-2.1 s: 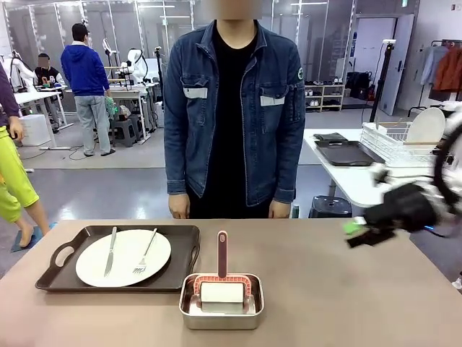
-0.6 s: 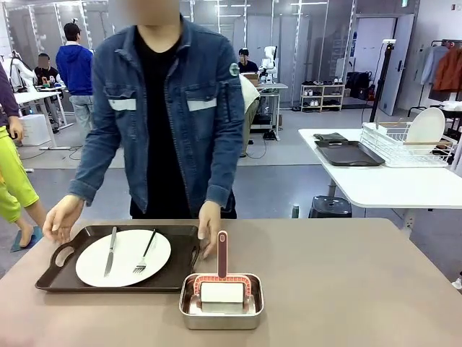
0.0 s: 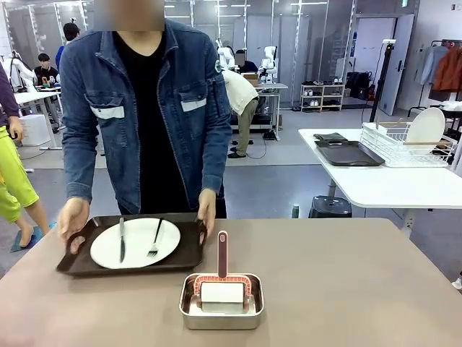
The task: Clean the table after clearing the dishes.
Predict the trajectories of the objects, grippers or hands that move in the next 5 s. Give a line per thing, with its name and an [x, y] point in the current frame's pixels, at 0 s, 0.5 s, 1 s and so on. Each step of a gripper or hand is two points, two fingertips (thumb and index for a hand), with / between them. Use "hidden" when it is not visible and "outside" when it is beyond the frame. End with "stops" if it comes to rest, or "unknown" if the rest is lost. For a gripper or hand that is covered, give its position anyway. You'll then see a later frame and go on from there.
dark serving tray: [134, 244] [231, 192] [297, 157] [331, 146] [346, 150] stops
white plate: [135, 243] [231, 190] [299, 155] [327, 144] [342, 146] [347, 150] stops
silver table knife: [122, 240] [217, 192] [296, 160] [330, 147] [344, 149] [346, 153] [346, 154] [346, 154] [345, 150] [339, 108] [342, 108]
silver fork: [156, 238] [242, 185] [300, 151] [327, 141] [342, 145] [346, 148] stops
dark grey cloth: [331, 137] [331, 137] [331, 137] [331, 137] [331, 137] [331, 137] [331, 137] [324, 136] hidden [342, 108] [343, 111]
hand on the left: [63, 233]/[66, 243] [187, 187]/[191, 207] [295, 156]/[298, 173] [341, 149]/[340, 158] [361, 149]/[358, 158] [360, 151]/[358, 158] [348, 150]/[345, 157] [346, 150]/[342, 155] [347, 145]/[341, 150] [341, 108]/[337, 116] [341, 111]/[338, 120]
hand on the right: [200, 220]/[206, 236] [259, 171]/[270, 181] [300, 127]/[302, 140] outside outside outside [333, 132]/[331, 136] outside outside [332, 100]/[336, 104] [336, 103]/[340, 107]
robot's left gripper: outside outside [61, 187]/[57, 204] [135, 201]/[125, 214] [197, 208]/[181, 210] [217, 222]/[202, 213] [231, 231]/[222, 215] [233, 237]/[228, 219] [225, 243]/[226, 225] stops

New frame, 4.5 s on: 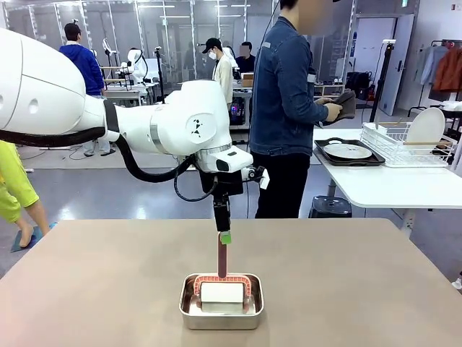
silver table knife: [339, 108] [342, 108] [345, 109] [376, 97] [379, 117] [377, 128] stops
silver fork: [346, 149] [346, 149] [346, 149] [346, 149] [346, 149] [346, 149] [346, 149] [334, 133] [330, 129] [335, 125] [335, 125]
pink lint roller: [222, 275] [222, 275] [222, 275] [222, 275] [222, 275] [222, 275] [222, 275] [222, 275] [222, 274] [190, 246] [147, 258]
dark grey cloth: [342, 108] [343, 111] [344, 114] hidden [320, 121] [328, 122] hidden [328, 123] [338, 123] [343, 122] [340, 120]
hand on the left: [341, 108]/[337, 116] [341, 111]/[338, 120] [341, 114]/[339, 124] [377, 97]/[377, 104] [391, 108]/[390, 114] [378, 113]/[375, 122] [350, 140]/[346, 146] [344, 125]/[339, 133] [337, 120]/[332, 130] [337, 117]/[333, 127] [337, 114]/[334, 123]
hand on the right: [332, 100]/[336, 104] [336, 103]/[340, 107] [339, 106]/[344, 109] outside outside outside outside outside outside outside outside
robot's left gripper: [227, 243]/[228, 224] [227, 243]/[228, 224] [225, 248]/[228, 231] [227, 258]/[230, 242] [224, 259]/[227, 245] [221, 258]/[224, 245] [221, 258]/[223, 250] [222, 256]/[223, 255] [222, 257]/[223, 254] [194, 221]/[193, 220] [130, 236]/[127, 237]

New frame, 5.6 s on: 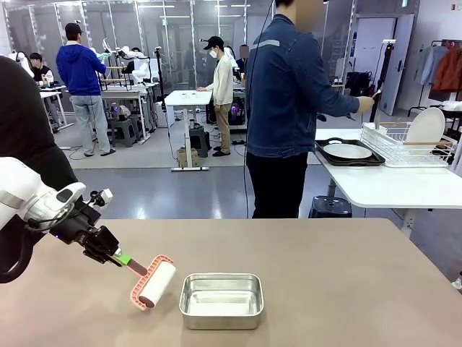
white plate: [347, 151] [347, 151] [345, 148] [343, 144] [342, 139] [341, 133] [344, 130] [355, 129] [382, 121] [416, 122] [414, 132]
silver fork: [370, 99] [370, 129] hidden hidden hidden hidden hidden hidden hidden hidden hidden
pink lint roller: [144, 275] [142, 273] [145, 267] [149, 260] [148, 257] [144, 256] [129, 256] [93, 256] [55, 252] [32, 240] [20, 219]
dark grey cloth: [318, 118] [312, 124] [322, 121] [332, 118] [340, 119] [346, 121] [346, 122] [338, 125] [331, 129] [325, 127] hidden
hand on the left: [372, 99]/[371, 106] [375, 121]/[373, 127] [362, 129]/[359, 136] [350, 138]/[345, 144] [345, 136]/[340, 143] [345, 128]/[339, 135] [344, 125]/[338, 133] [350, 125]/[345, 133] [384, 115]/[378, 125] [425, 105]/[421, 118] [422, 113]/[425, 123]
hand on the right: outside outside outside [332, 109]/[336, 114] [335, 112]/[339, 117] [339, 115]/[344, 121] [338, 117]/[343, 122] [334, 116]/[339, 121] outside outside outside
robot's left gripper: [125, 264]/[123, 266] [123, 262]/[120, 264] [125, 253]/[121, 258] [133, 252]/[129, 258] [135, 239]/[132, 244] [133, 244]/[130, 249] [116, 250]/[113, 255] [73, 249]/[71, 254] [30, 249]/[27, 254] [9, 232]/[6, 236] outside

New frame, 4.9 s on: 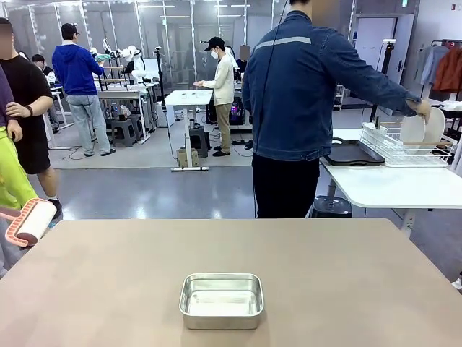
pink lint roller: [19, 218] [22, 221] [41, 217] [86, 220] [169, 233] [201, 250] [217, 265] [217, 272] [217, 276] stops
dark grey cloth: hidden [320, 127] [327, 132] [331, 136] stops
hand on the left: [423, 112]/[427, 122] [417, 118]/[417, 129] [338, 158]/[332, 165] [293, 181]/[284, 185] [298, 179]/[289, 183] [298, 176]/[290, 181] [289, 176]/[282, 181] [185, 192]/[183, 197] [180, 195]/[178, 201] [181, 202]/[179, 208] [191, 206]/[190, 212]
hand on the right: outside outside outside [318, 138]/[324, 135] outside outside [298, 168]/[300, 171] [276, 184]/[278, 190] [263, 190]/[267, 198] [265, 201]/[265, 208] [275, 211]/[278, 217]
robot's left gripper: outside outside outside [60, 188]/[59, 191] [158, 206]/[158, 202] [197, 236]/[197, 230] [213, 252]/[213, 245] [215, 257]/[215, 250] [213, 268]/[214, 243] [212, 262]/[214, 238] [213, 260]/[214, 236]

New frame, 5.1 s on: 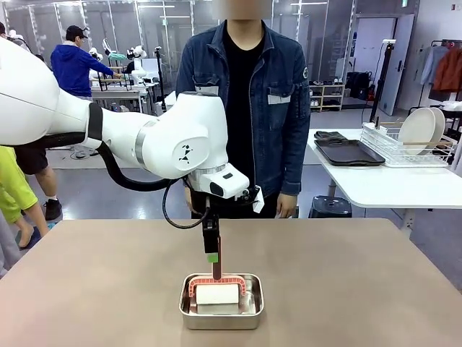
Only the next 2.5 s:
hand on the left: [193, 207]/[193, 213] [190, 207]/[187, 213] [187, 211]/[184, 216] [185, 212]/[182, 217] stops
hand on the right: [278, 213]/[281, 219] [268, 213]/[271, 218] [265, 213]/[268, 218] stops
robot's left gripper: [213, 261]/[214, 237] [213, 261]/[214, 237] [164, 222]/[166, 212] [61, 218]/[69, 227] outside/[1, 257] [9, 242]/[12, 261]

